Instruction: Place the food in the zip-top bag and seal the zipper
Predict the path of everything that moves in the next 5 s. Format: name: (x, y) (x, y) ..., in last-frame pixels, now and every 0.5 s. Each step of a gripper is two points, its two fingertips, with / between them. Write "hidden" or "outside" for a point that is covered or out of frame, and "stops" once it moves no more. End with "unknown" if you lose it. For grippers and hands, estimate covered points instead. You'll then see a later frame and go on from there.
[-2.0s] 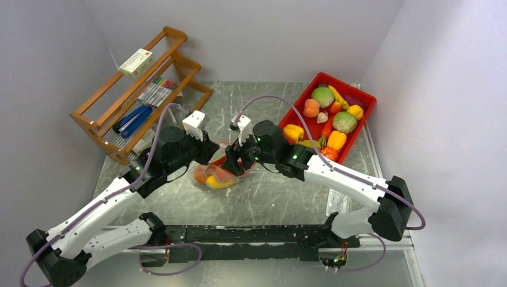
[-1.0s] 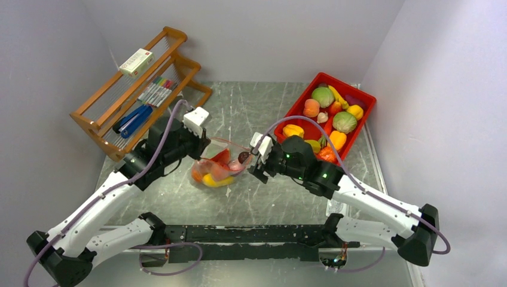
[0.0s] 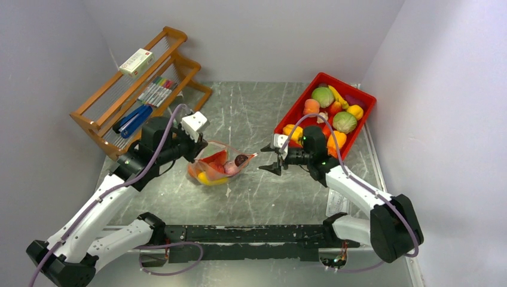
clear zip-top bag of toy food: (219, 163) (218, 163) (218, 164) (216, 164) (215, 164) (215, 163) (213, 164) (210, 165) stops
robot's left gripper: (206, 142)/(208, 143) (207, 144)/(208, 145) (206, 143)/(207, 144) (205, 146)/(206, 147) (206, 147)/(208, 148) (206, 147)/(208, 149) (208, 132)/(216, 146) (231, 141)/(232, 157) (235, 150)/(235, 163) (234, 154)/(234, 160) (233, 155)/(233, 157)
robot's right gripper: (259, 166)/(260, 151) (249, 163)/(250, 153) (251, 158)/(251, 154) (253, 162)/(253, 155) (254, 159)/(254, 158) (254, 157)/(254, 156) (249, 157)/(249, 156) (236, 154)/(236, 153) (232, 155)/(232, 154) stops

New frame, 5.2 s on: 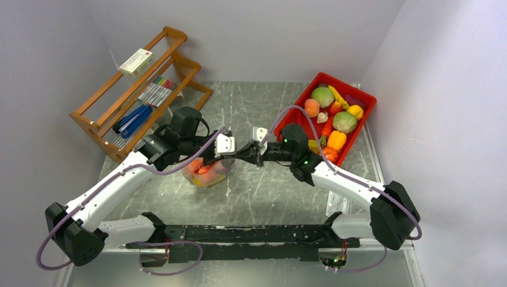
clear zip-top bag of toy food: (208, 167) (209, 167) (210, 168) (210, 168) (210, 168) (213, 168) (220, 168) (228, 166) (234, 164) (240, 161) (242, 160)
robot's left gripper: (233, 154)/(233, 157) (233, 155)/(233, 157) (230, 155)/(231, 157) (228, 155)/(229, 157) (229, 155)/(229, 158) (229, 155)/(229, 157) (227, 155)/(228, 157) (226, 155)/(226, 157) (221, 155)/(221, 158) (215, 155)/(215, 157) (212, 154)/(212, 157)
robot's right gripper: (232, 155)/(232, 154) (237, 155)/(237, 154) (244, 151)/(244, 150) (239, 165)/(239, 152) (229, 159)/(229, 149) (234, 155)/(234, 154) (249, 148)/(249, 147) (256, 144)/(257, 143) (263, 139)/(264, 139) (271, 134)/(272, 133) (276, 132)/(277, 131)

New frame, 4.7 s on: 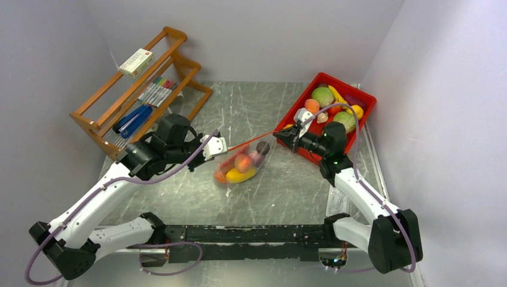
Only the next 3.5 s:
clear zip-top bag of toy food: (242, 160) (242, 159) (243, 157) (244, 142) (240, 116) (237, 144) (239, 147) (239, 147)
robot's left gripper: (213, 155)/(214, 158) (211, 154)/(211, 156) (209, 154)/(210, 156) (209, 129)/(210, 131) (204, 121)/(205, 123) (211, 150)/(213, 163) (213, 161)/(216, 177) (184, 124)/(208, 133)
robot's right gripper: (274, 133)/(275, 132) (277, 132)/(277, 131) (278, 131)/(278, 131) (275, 106)/(275, 105) (271, 108)/(272, 107) (269, 140)/(278, 124) (273, 141)/(288, 127) (293, 117)/(313, 118)

